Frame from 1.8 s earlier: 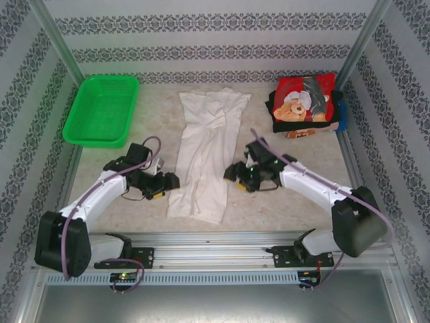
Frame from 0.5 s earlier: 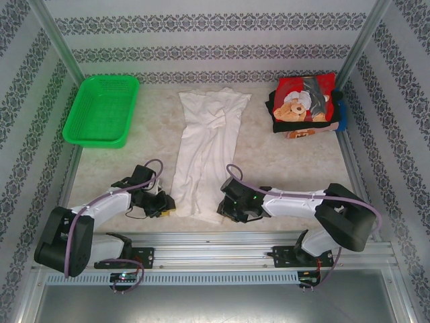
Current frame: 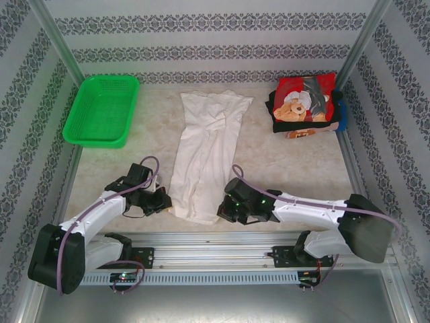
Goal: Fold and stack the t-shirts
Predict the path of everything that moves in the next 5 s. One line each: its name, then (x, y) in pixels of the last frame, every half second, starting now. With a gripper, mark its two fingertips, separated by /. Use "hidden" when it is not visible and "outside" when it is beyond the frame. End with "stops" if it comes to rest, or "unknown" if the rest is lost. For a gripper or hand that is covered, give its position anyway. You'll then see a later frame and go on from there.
white t-shirt: (208, 154) (212, 155) (212, 157) (212, 158) (212, 158) (205, 149) (204, 145) stops
robot's left gripper: (173, 201)/(173, 201) (176, 206)/(176, 205) (171, 200)/(182, 194) (187, 151)/(198, 146) (197, 141)/(206, 138) (186, 132)/(194, 127) (186, 119)/(197, 110) (173, 164)/(186, 156) (171, 198)/(181, 190) stops
robot's right gripper: (217, 216)/(217, 217) (235, 218)/(236, 219) (241, 214)/(250, 219) (232, 156)/(237, 159) (225, 147)/(226, 148) (211, 131)/(214, 133) (210, 123)/(219, 128) (226, 172)/(238, 177) (204, 194)/(213, 197) (192, 198)/(198, 200) (193, 198)/(200, 200)

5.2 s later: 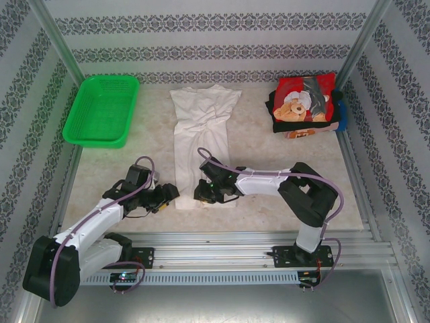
white t-shirt: (204, 144) (204, 145) (205, 146) (205, 146) (205, 147) (205, 146) (206, 147) (207, 149) (207, 149) (207, 138) (206, 135)
robot's left gripper: (170, 198)/(180, 191) (170, 201)/(180, 193) (176, 206)/(185, 198) (182, 208)/(189, 201) (182, 209)/(187, 204) (185, 207)/(188, 204) (191, 199)/(192, 198) (180, 208)/(181, 207) (187, 192)/(188, 191) (184, 154)/(185, 153) (181, 141)/(182, 141)
robot's right gripper: (194, 199)/(197, 200) (204, 203)/(205, 203) (208, 202)/(218, 207) (239, 205)/(249, 211) (230, 202)/(239, 208) (227, 207)/(229, 208) (227, 205)/(228, 205) (235, 220)/(235, 220) (235, 202)/(236, 202) (227, 158)/(227, 158) (224, 138)/(224, 138)

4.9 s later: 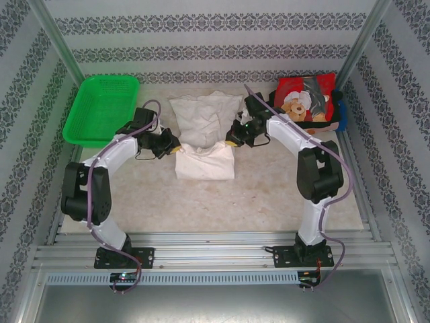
white t-shirt: (206, 135) (206, 134) (206, 133) (206, 133) (206, 133) (206, 133) (206, 133) (207, 134) (208, 145) (206, 155) (207, 159)
robot's left gripper: (181, 142)/(181, 142) (183, 133)/(184, 132) (186, 133)/(187, 131) (185, 104)/(191, 93) (173, 147)/(181, 138) (177, 172)/(185, 164) (179, 175)/(185, 169) (185, 166)/(185, 166) (181, 189)/(181, 189) (173, 185)/(173, 185) (179, 152)/(179, 151)
robot's right gripper: (224, 141)/(225, 142) (227, 136)/(228, 136) (227, 135)/(227, 136) (233, 99)/(238, 106) (228, 158)/(235, 164) (226, 169)/(233, 175) (225, 169)/(231, 174) (225, 168)/(225, 168) (224, 189)/(224, 189) (225, 191)/(225, 192) (228, 157)/(229, 157)

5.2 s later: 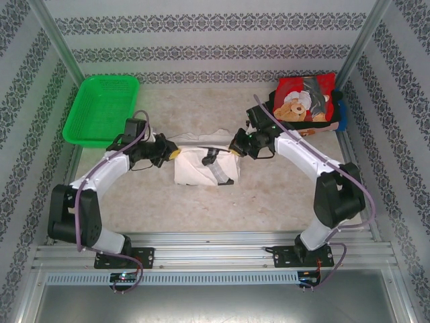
white t-shirt: (208, 158) (208, 156) (209, 153) (210, 152) (210, 152) (209, 152) (209, 152) (206, 151) (222, 140) (224, 138) (230, 120)
robot's left gripper: (180, 146)/(180, 146) (179, 137)/(179, 137) (183, 133)/(183, 132) (179, 114)/(185, 101) (183, 137)/(193, 129) (183, 150)/(194, 142) (183, 151)/(194, 143) (184, 150)/(194, 143) (178, 132)/(189, 124) (175, 139)/(185, 131) (168, 141)/(179, 132)
robot's right gripper: (228, 149)/(229, 150) (227, 138)/(227, 138) (229, 138)/(229, 138) (233, 125)/(241, 131) (237, 147)/(250, 155) (222, 151)/(237, 156) (221, 156)/(236, 159) (223, 154)/(224, 154) (233, 135)/(234, 135) (234, 131)/(236, 131) (234, 106)/(236, 106)

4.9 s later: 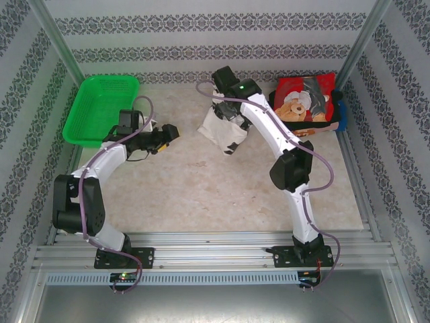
white t-shirt: (226, 122) (241, 112) (279, 100) (294, 97) (300, 102) (296, 109) (289, 118) (276, 132) (271, 131) (270, 122) (284, 107)
robot's left gripper: (169, 139)/(180, 131) (164, 145)/(175, 136) (160, 156)/(172, 147) (156, 147)/(171, 137) (149, 114)/(165, 106) (147, 115)/(163, 107) (147, 126)/(163, 118) (144, 130)/(161, 122) (143, 131)/(160, 123) (143, 132)/(161, 125) (140, 130)/(159, 125)
robot's right gripper: (233, 108)/(234, 107) (247, 97)/(248, 96) (291, 85)/(292, 85) (318, 85)/(319, 85) (327, 85)/(344, 87) (337, 101)/(358, 112) (317, 103)/(333, 114) (291, 127)/(304, 135) (293, 127)/(294, 128) (278, 108)/(280, 108) (300, 92)/(302, 91)

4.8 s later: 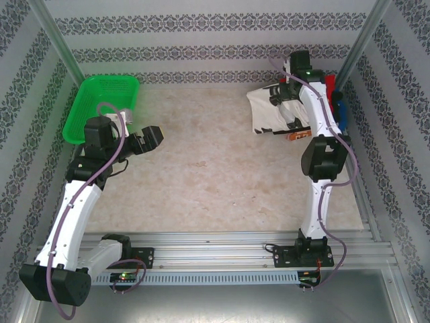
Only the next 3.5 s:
white t-shirt: (278, 109) (295, 104) (304, 100) (308, 99) (311, 99) stops
robot's left gripper: (142, 132)/(160, 126) (132, 119)/(153, 114) (127, 122)/(150, 116) (127, 122)/(150, 116) (128, 122)/(150, 118) (123, 163)/(146, 159) (128, 156)/(149, 155) (127, 149)/(149, 148)
robot's right gripper: (288, 92)/(290, 91) (319, 90)/(321, 90) (336, 87)/(338, 87) (330, 82)/(346, 88) (335, 96)/(349, 112) (284, 162)/(308, 165) (282, 156)/(306, 158) (280, 145)/(304, 146)

